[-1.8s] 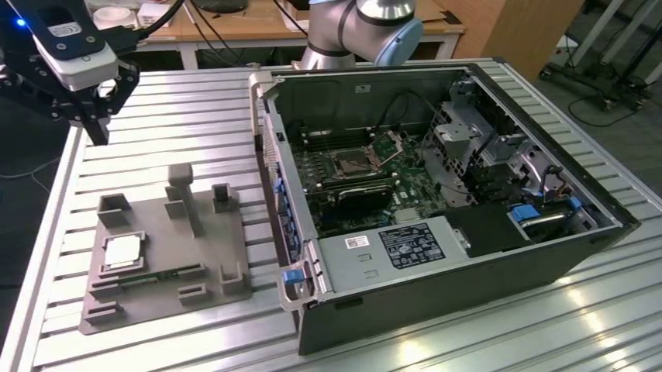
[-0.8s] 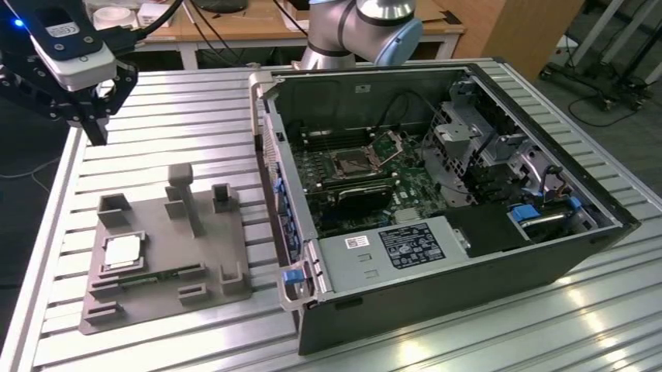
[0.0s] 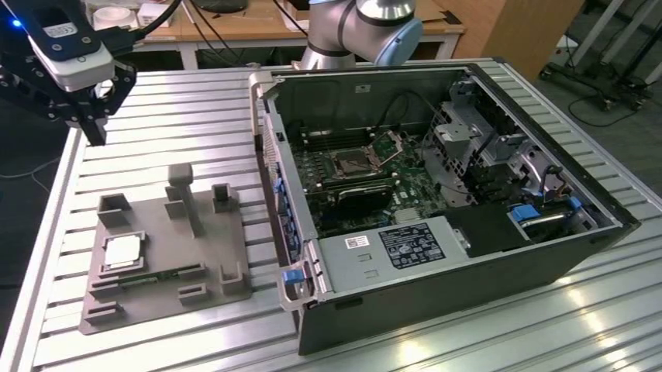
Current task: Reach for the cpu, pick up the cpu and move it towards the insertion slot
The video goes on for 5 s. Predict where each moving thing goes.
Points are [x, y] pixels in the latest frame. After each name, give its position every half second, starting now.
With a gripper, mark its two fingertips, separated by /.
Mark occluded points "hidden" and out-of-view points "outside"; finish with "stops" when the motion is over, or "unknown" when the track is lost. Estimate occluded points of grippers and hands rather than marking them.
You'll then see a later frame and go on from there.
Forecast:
gripper: [137, 185]/[137, 185] [135, 185]/[135, 185] [134, 186]/[133, 186] [130, 189]/[130, 189] [127, 193]/[127, 193] [127, 196]/[126, 196] [127, 196]/[126, 196] [127, 196]/[126, 196] [133, 196]/[120, 198] stops

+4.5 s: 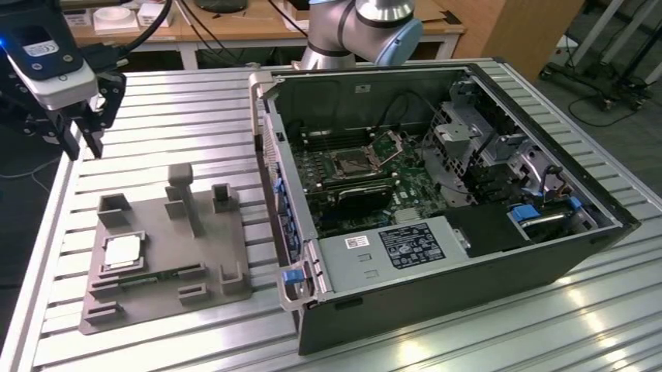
gripper: [134, 197]/[120, 198] [137, 196]/[117, 199] [140, 196]/[114, 200] [140, 197]/[114, 200] [140, 197]/[114, 201] [143, 197]/[111, 201] [146, 198]/[109, 204] stops

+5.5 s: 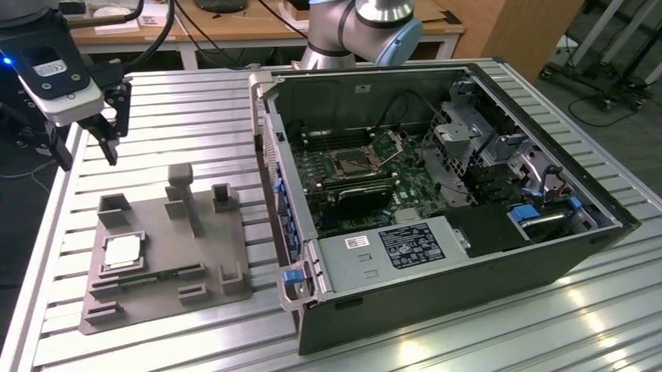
gripper: [147, 203]/[110, 208] [148, 203]/[110, 209] [148, 204]/[111, 209] [148, 205]/[111, 210] [151, 205]/[108, 211] [154, 206]/[106, 213] [157, 209]/[103, 217] [157, 219]/[103, 227] [158, 227]/[105, 235] [160, 232]/[107, 240] [161, 236]/[109, 245]

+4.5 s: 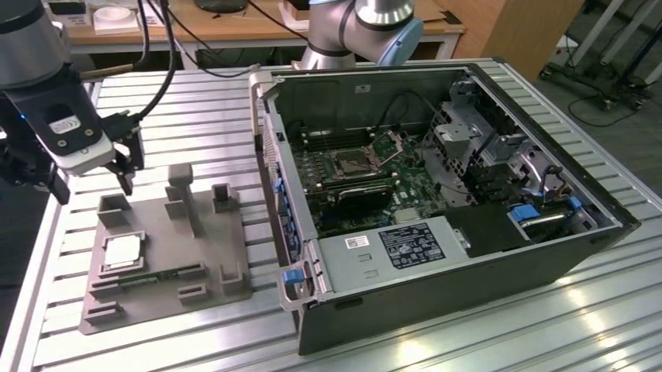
gripper: [160, 232]/[107, 240] [161, 236]/[109, 245] [162, 241]/[111, 250] [163, 243]/[112, 252] [163, 245]/[113, 254] [163, 247]/[113, 255] [163, 247]/[113, 255] [163, 247]/[113, 255] [163, 249]/[114, 258] [162, 253]/[113, 262] [164, 256]/[115, 265]

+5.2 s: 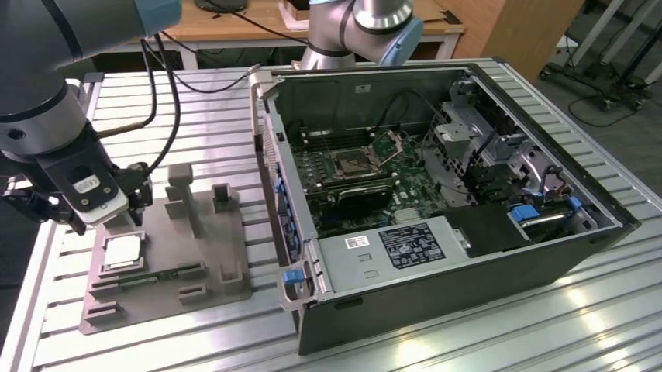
gripper: [164, 258]/[116, 266] [165, 261]/[117, 270] [165, 266]/[118, 274] [166, 269]/[119, 278] [166, 273]/[120, 281] [167, 276]/[121, 284] [168, 279]/[123, 287] stops

